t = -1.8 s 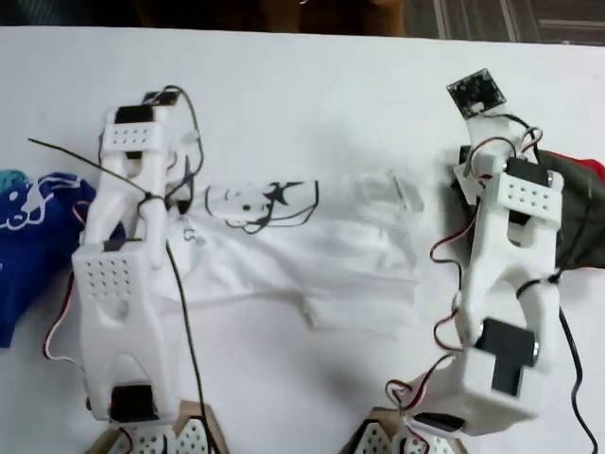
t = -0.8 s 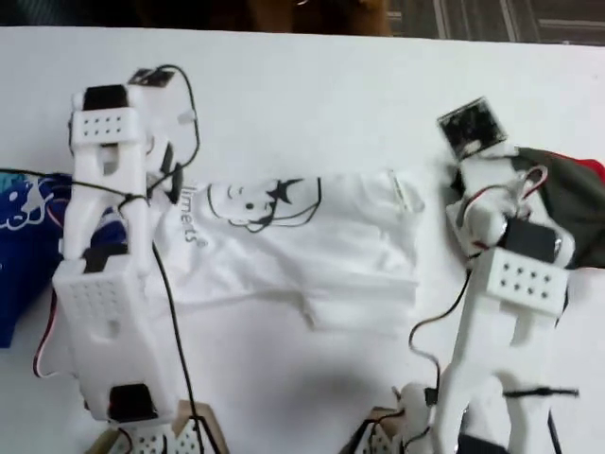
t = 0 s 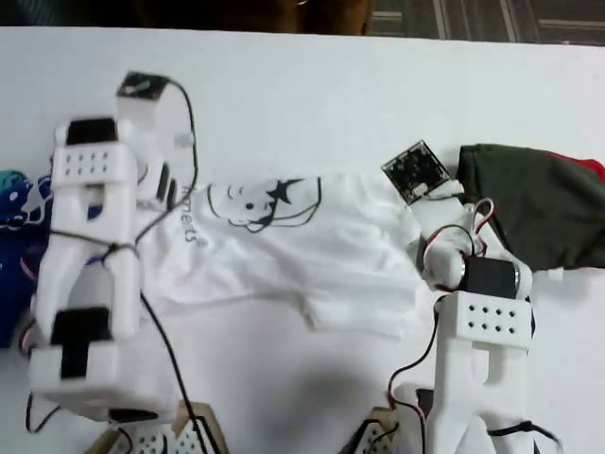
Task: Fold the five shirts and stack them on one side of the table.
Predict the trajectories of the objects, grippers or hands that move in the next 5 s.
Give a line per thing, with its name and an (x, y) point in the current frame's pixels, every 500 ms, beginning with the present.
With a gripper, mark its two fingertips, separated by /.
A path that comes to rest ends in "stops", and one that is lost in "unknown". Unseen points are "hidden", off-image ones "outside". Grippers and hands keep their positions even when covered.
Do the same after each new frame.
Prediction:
left gripper: (167, 218)/(135, 208) (175, 260)/(143, 251) (176, 276)/(147, 266) (177, 279)/(147, 270) (171, 277)/(149, 270) (161, 274)/(151, 270) stops
right gripper: (423, 273)/(441, 264) (420, 294)/(438, 282) (390, 323)/(411, 304) (379, 333)/(398, 312) (376, 331)/(388, 316) (375, 314)/(380, 307) (371, 296)/(376, 290) (366, 278)/(372, 272) (362, 267)/(368, 262) (358, 267)/(364, 261) (354, 247)/(359, 241)

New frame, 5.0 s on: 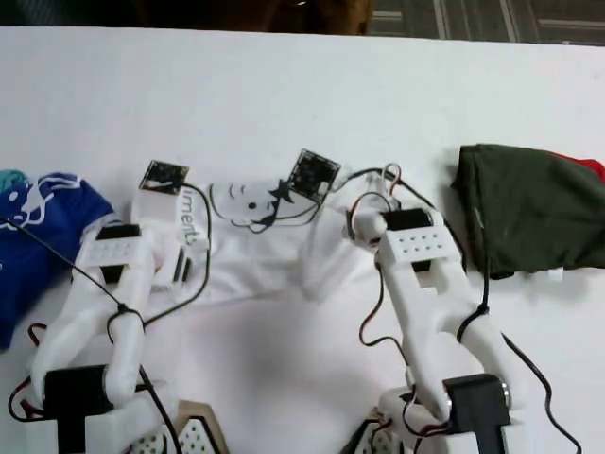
left gripper: (160, 274)/(151, 270) (158, 274)/(149, 270) (156, 273)/(147, 270) (153, 267)/(144, 264) (149, 259)/(140, 256) (144, 248)/(135, 246) (136, 235)/(128, 234) stops
right gripper: (354, 247)/(359, 241) (334, 262)/(340, 256) (314, 277)/(320, 270) (303, 282)/(312, 272) (299, 280)/(313, 265) (304, 271)/(322, 253) (351, 240)/(368, 224) (389, 250)/(406, 233) (380, 302)/(392, 279) (361, 311)/(367, 288) (357, 298)/(362, 282)

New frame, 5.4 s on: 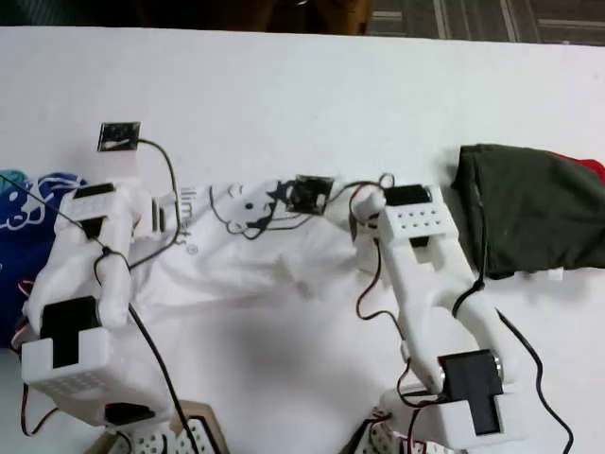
white printed shirt: (275, 241) (272, 237) (271, 228) (269, 219) (270, 220) (271, 223) stops
left gripper: (137, 236)/(129, 236) (137, 236)/(129, 236) (144, 216)/(128, 217) (150, 196)/(127, 198) (164, 189)/(136, 188) (181, 184)/(147, 182) (167, 186)/(137, 186) (152, 189)/(140, 189) stops
right gripper: (360, 264)/(365, 256) (355, 252)/(360, 244) (356, 246)/(361, 238) (357, 240)/(363, 233) (359, 243)/(366, 232) (361, 247)/(369, 232) (361, 186)/(376, 173) (344, 177)/(361, 165) (349, 172)/(357, 165) (358, 171)/(365, 165) (367, 171)/(374, 166)

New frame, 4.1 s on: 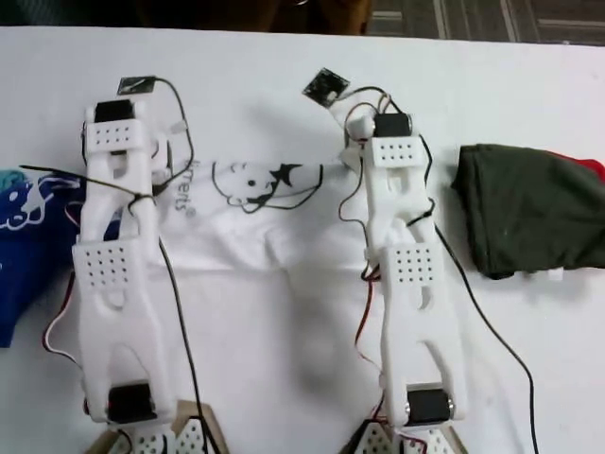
white printed shirt: (274, 223) (274, 223) (274, 223) (274, 223) (275, 220) (275, 219) (275, 219) (275, 219) (273, 217) (267, 210) (264, 203)
right gripper: (351, 170)/(357, 165) (360, 171)/(366, 165) (369, 172)/(376, 166) (378, 170)/(386, 164) (388, 161)/(399, 152) (388, 212)/(398, 197) (386, 279)/(394, 255) (372, 287)/(379, 268) (372, 266)/(376, 258) (364, 219)/(370, 213) (348, 186)/(354, 180)

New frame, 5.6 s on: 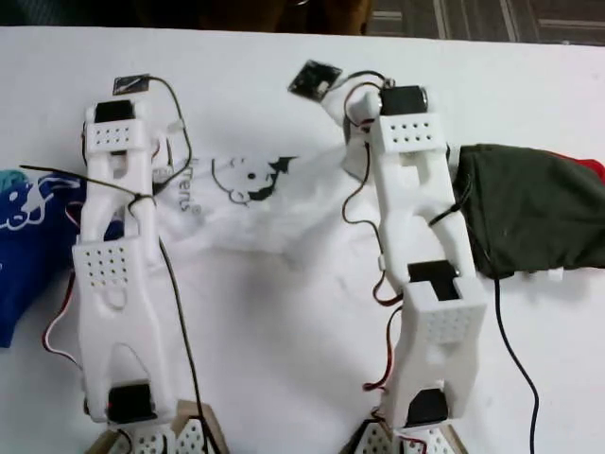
white printed shirt: (268, 204) (270, 207) (270, 208) (270, 209) (270, 209) (271, 216) (271, 229) stops
right gripper: (348, 170)/(356, 160) (351, 169)/(366, 159) (353, 175)/(370, 162) (354, 186)/(370, 167) (354, 197)/(370, 172) (359, 220)/(373, 193) (365, 248)/(375, 221) (383, 252)/(392, 225) (380, 241)/(391, 215) (371, 227)/(385, 203) (366, 213)/(380, 195)

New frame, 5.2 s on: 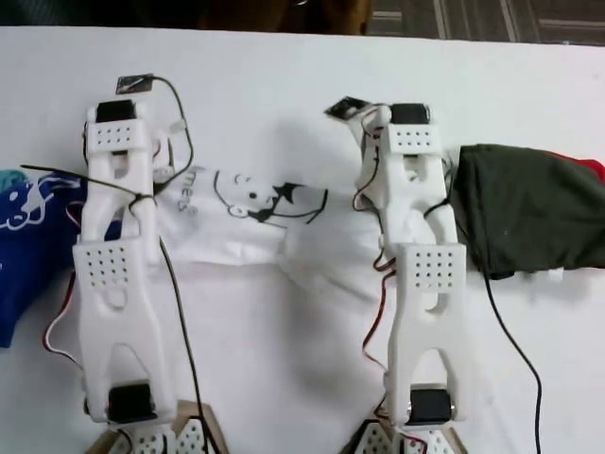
white printed shirt: (275, 229) (278, 206) stops
left gripper: (150, 190)/(142, 190) (144, 163)/(135, 163) (155, 167)/(146, 167) (187, 184)/(162, 183) stops
right gripper: (372, 206)/(381, 197) (390, 145)/(398, 138) (391, 150)/(401, 141) (387, 212)/(403, 187) (363, 214)/(381, 190) (361, 214)/(378, 190) (370, 200)/(377, 190) (371, 169)/(378, 162) (374, 166)/(385, 157) (377, 163)/(391, 152) (379, 161)/(395, 149)

